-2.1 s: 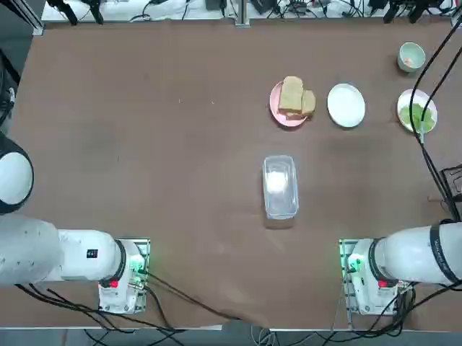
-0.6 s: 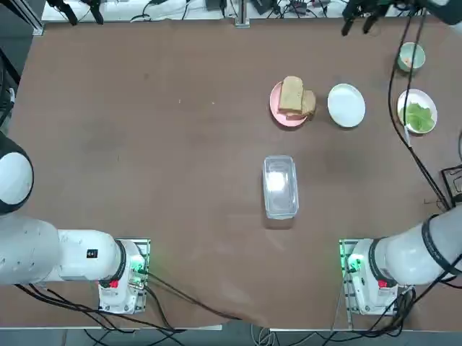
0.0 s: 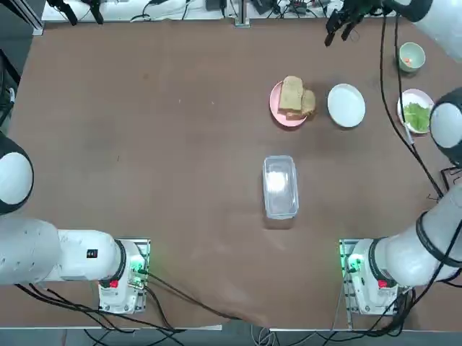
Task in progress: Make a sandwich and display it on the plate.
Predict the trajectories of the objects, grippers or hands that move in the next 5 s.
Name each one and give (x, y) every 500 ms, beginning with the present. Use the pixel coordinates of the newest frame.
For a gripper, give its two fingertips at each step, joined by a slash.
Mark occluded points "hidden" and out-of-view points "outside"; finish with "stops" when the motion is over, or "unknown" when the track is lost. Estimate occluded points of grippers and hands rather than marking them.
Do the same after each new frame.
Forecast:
right gripper: (327, 45)/(344, 39) (312, 43)/(326, 35) (301, 41)/(315, 34) (297, 49)/(309, 43) (294, 60)/(303, 53) (293, 69)/(301, 62) (292, 78)/(299, 71) (293, 83)/(300, 75) (294, 86)/(301, 78) (295, 86)/(301, 80) (296, 86)/(300, 82)

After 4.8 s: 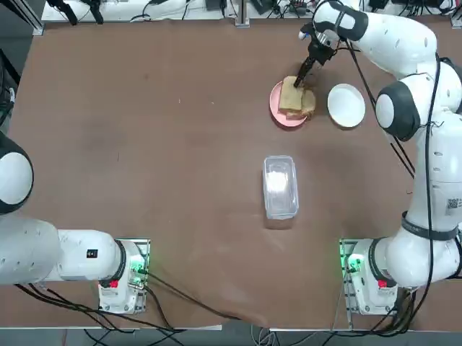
bread slice: (291, 94) (291, 94) (292, 93) (297, 84) (320, 68) (360, 63) (367, 74) (360, 84) (357, 89) (351, 88) (348, 89)
right gripper: (295, 86)/(300, 81) (296, 86)/(300, 83) (298, 84)/(301, 81) (302, 71)/(305, 68) (328, 54)/(331, 52) (371, 49)/(375, 48) (378, 63)/(381, 63) (371, 76)/(374, 78) (366, 81)/(370, 84) (362, 82)/(365, 85) (359, 83)/(363, 86)

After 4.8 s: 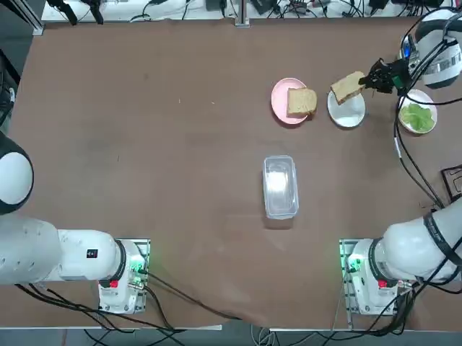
bread slice: (348, 87) (348, 90) (348, 93) (346, 95) (345, 99) (344, 103) stops
right gripper: (359, 82)/(363, 85) (359, 84)/(362, 87) (358, 86)/(361, 89) (357, 88)/(361, 93) (359, 87)/(364, 96) (366, 82)/(375, 96) (384, 76)/(396, 85) (402, 70)/(415, 70) (404, 69)/(411, 60) (401, 71)/(408, 61) (399, 74)/(407, 63)

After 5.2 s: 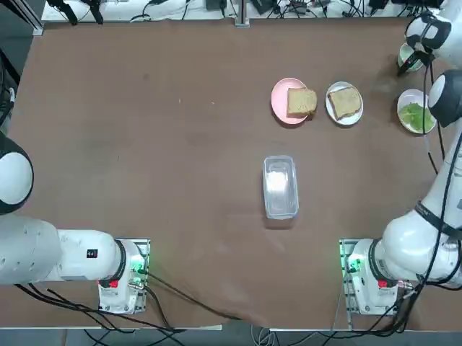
small green bowl: (411, 57) (414, 56) (417, 48) (416, 40) (388, 45) (359, 66) (350, 73) (344, 79) (344, 82) stops
right gripper: (398, 75)/(407, 64) (401, 69)/(405, 66) (404, 61)/(407, 57) (402, 51)/(405, 48) (375, 50)/(378, 48) (347, 63)/(350, 60) (341, 66)/(344, 63) (338, 68)/(341, 66) (341, 68)/(344, 68) (345, 71)/(348, 72) (349, 73)/(352, 74)

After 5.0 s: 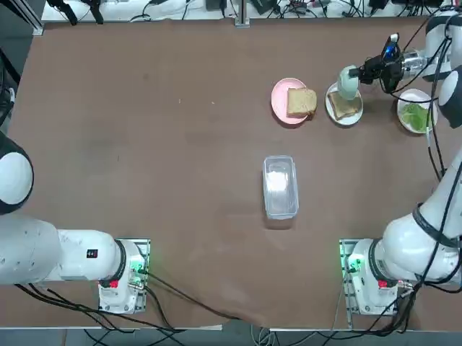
small green bowl: (348, 83) (352, 82) (350, 84) (351, 84) (350, 85) (353, 83) (362, 76) (370, 68) (383, 61) (401, 54) (415, 50)
right gripper: (349, 73)/(352, 74) (354, 74)/(357, 76) (354, 76)/(356, 78) (354, 75)/(356, 78) (354, 77)/(357, 80) (358, 75)/(360, 78) (365, 68)/(367, 70) (371, 61)/(375, 62) (380, 57)/(384, 57) (392, 57)/(396, 55) (401, 59)/(405, 55)

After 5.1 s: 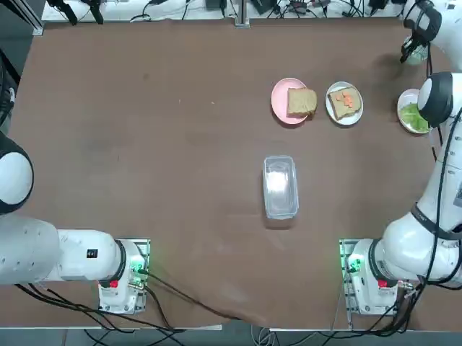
right gripper: (401, 61)/(405, 56) (401, 63)/(405, 58) (401, 65)/(405, 59) (398, 66)/(410, 58) (402, 54)/(414, 45) (397, 59)/(416, 53) (407, 85)/(422, 79) (413, 104)/(425, 99) (412, 114)/(424, 109) (411, 117)/(423, 112) (411, 120)/(424, 115)

